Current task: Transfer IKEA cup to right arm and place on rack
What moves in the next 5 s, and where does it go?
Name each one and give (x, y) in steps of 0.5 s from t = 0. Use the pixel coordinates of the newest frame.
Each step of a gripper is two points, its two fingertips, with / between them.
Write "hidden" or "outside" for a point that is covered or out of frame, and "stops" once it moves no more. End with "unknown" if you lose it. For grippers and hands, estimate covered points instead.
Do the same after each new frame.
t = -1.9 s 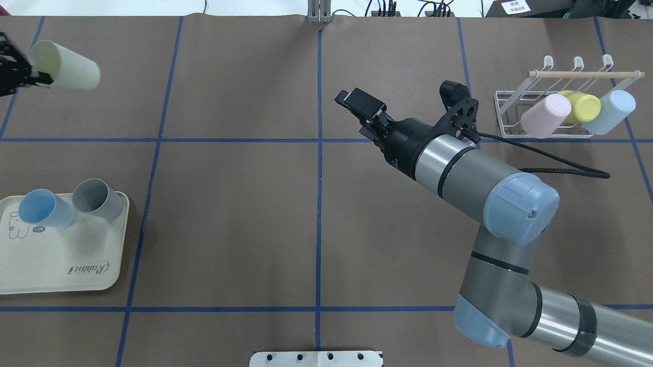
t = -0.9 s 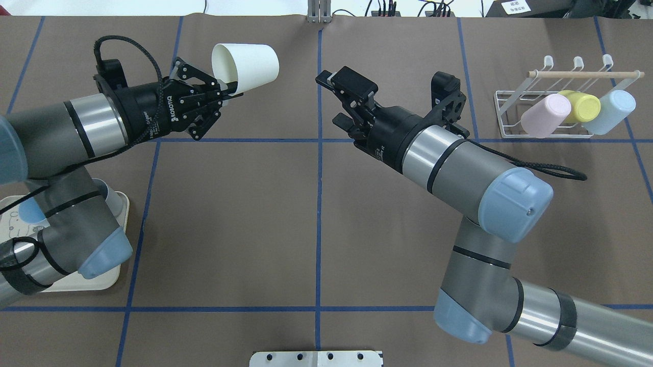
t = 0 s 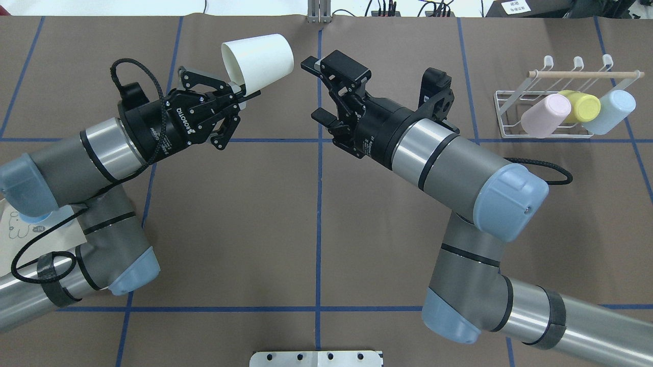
white plastic cup: (258, 62) (276, 77) (284, 86) (290, 91) (296, 97) (300, 101) (303, 105) (304, 106) (306, 104) (331, 78) (373, 44)
robot's left gripper: (259, 88)/(258, 87) (276, 103)/(276, 101) (284, 110)/(283, 108) (293, 119)/(292, 117) (299, 121)/(299, 119) (303, 123)/(303, 122) (306, 128)/(305, 126) (309, 128)/(308, 126) (307, 147)/(295, 107) (302, 148)/(290, 104) (294, 146)/(299, 113)
robot's right gripper: (305, 64)/(315, 110) (306, 65)/(315, 111) (306, 68)/(315, 113) (306, 69)/(315, 114) (305, 69)/(315, 114) (305, 69)/(315, 114) (305, 70)/(315, 115) (303, 75)/(311, 109) (306, 71)/(313, 104) (331, 47)/(339, 78) (386, 8)/(403, 33)

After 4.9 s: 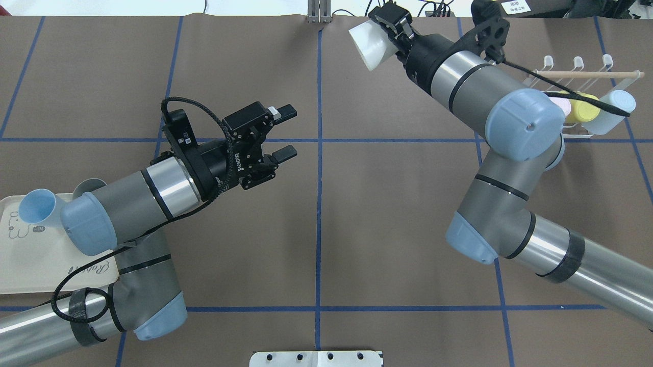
white plastic cup: (373, 44) hidden hidden hidden (609, 16) (622, 28) (620, 36) (619, 43) (611, 52) (602, 61) (593, 71)
robot's left gripper: (294, 147)/(294, 111) (282, 144)/(305, 117) (227, 123)/(267, 107) (154, 95)/(201, 87) (102, 86)/(150, 81) (96, 87)/(145, 82) (96, 88)/(145, 83) (97, 89)/(146, 84) (97, 90)/(146, 84) (97, 90)/(145, 84) (89, 85)/(137, 78)
robot's right gripper: (373, 15)/(388, 42) outside/(466, 6) outside outside outside (609, 15)/(642, 15) (599, 26)/(632, 24) (601, 32)/(634, 30) (601, 35)/(635, 32) (594, 35)/(638, 32) (620, 7)/outside

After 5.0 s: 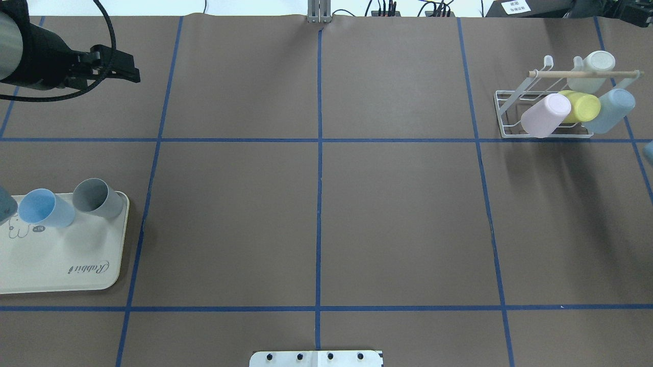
light blue plastic cup: (47, 209) (47, 209) (47, 209) (47, 209) (47, 209) (47, 209) (47, 209) (47, 209) (46, 210) (30, 197) (4, 158)
robot's left gripper: (87, 84)/(135, 77) (34, 76)/(85, 77) outside/(44, 115) outside/(28, 145) outside/(19, 166) outside/(24, 178) outside/(37, 196) (3, 205)/(42, 204) (15, 213)/(40, 213) (16, 207)/(17, 207) outside
robot's right gripper: (623, 4)/outside outside outside (466, 17)/(493, 43) (411, 37)/(434, 70) (393, 46)/(416, 79) (391, 48)/(415, 81) (391, 48)/(414, 81) (390, 48)/(414, 81) (390, 49)/(414, 82) (386, 53)/(410, 85)

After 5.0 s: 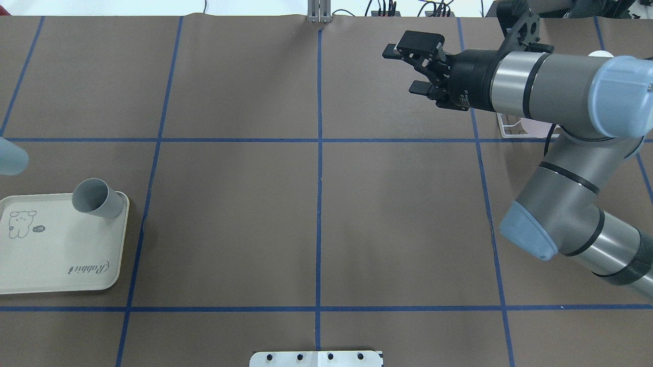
light blue plastic cup: (2, 154) (39, 81) (81, 46) (125, 44) (164, 44) (191, 55) (208, 61) (223, 63) (234, 66) (243, 69) (248, 74)
robot's left gripper: outside (16, 91)/(17, 90) (70, 65)/(70, 64) (131, 64)/(131, 62) (167, 69)/(166, 68) (199, 83)/(198, 81) (214, 87)/(213, 86) (229, 88)/(228, 86) (238, 89)/(237, 88) (250, 92)/(249, 91) (256, 95)/(255, 93)
robot's right gripper: (386, 53)/(410, 86) (381, 54)/(405, 88) (356, 51)/(378, 90) (296, 59)/(321, 101) (263, 44)/(287, 91) (248, 32)/(271, 81) (247, 29)/(268, 80) (246, 31)/(267, 82) (245, 33)/(266, 84) (245, 35)/(266, 85) (246, 41)/(265, 86)

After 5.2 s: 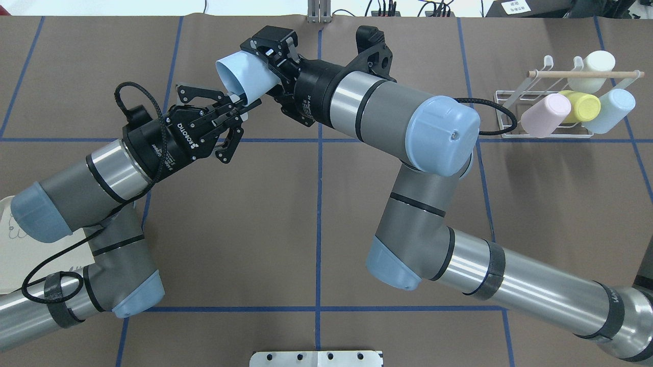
light blue plastic cup: (249, 76) (259, 64) (310, 41) (379, 20) (435, 7) (502, 1) (534, 7) (565, 13) (581, 24) (585, 35) (575, 43)
robot's left gripper: (259, 97)/(256, 92) (260, 117)/(243, 79) (257, 123)/(235, 74) (245, 121)/(236, 79) (214, 128)/(232, 97) (167, 128)/(199, 105) (109, 112)/(147, 93) (103, 110)/(141, 91) stops
robot's right gripper: (245, 47)/(261, 84) (252, 32)/(266, 68) (303, 10)/(315, 44) outside/(395, 18) outside outside outside outside (567, 15)/(599, 15) (569, 28)/(601, 27) (559, 37)/(589, 36)

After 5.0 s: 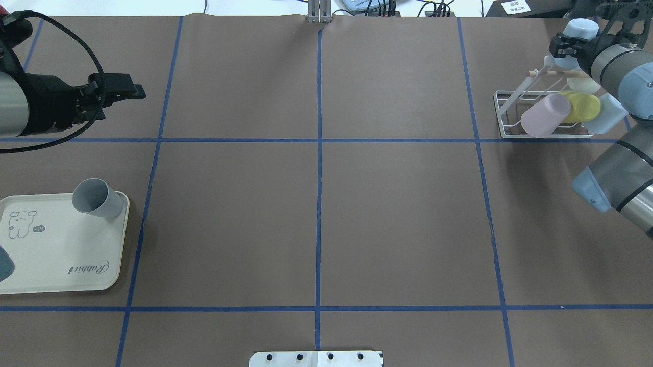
light blue plastic cup: (574, 44) (579, 51) (578, 52) (573, 60) (568, 68) (565, 72) stops
robot's left gripper: (104, 112)/(141, 93) (104, 111)/(142, 92) (106, 111)/(143, 92) (105, 111)/(143, 92) (103, 112)/(141, 93) (56, 112)/(99, 100) (2, 138)/(50, 133) (18, 157)/(62, 147) (51, 184)/(91, 172) (47, 199)/(87, 188) (52, 207)/(92, 197)
robot's right gripper: (558, 37)/(589, 36) (563, 46)/(594, 45) (562, 47)/(595, 46) (562, 44)/(605, 42) (572, 21)/(615, 19) outside/(599, 4) outside/(551, 14) (468, 2)/(485, 39) (447, 12)/(463, 51) (442, 13)/(459, 51) (441, 13)/(459, 51)

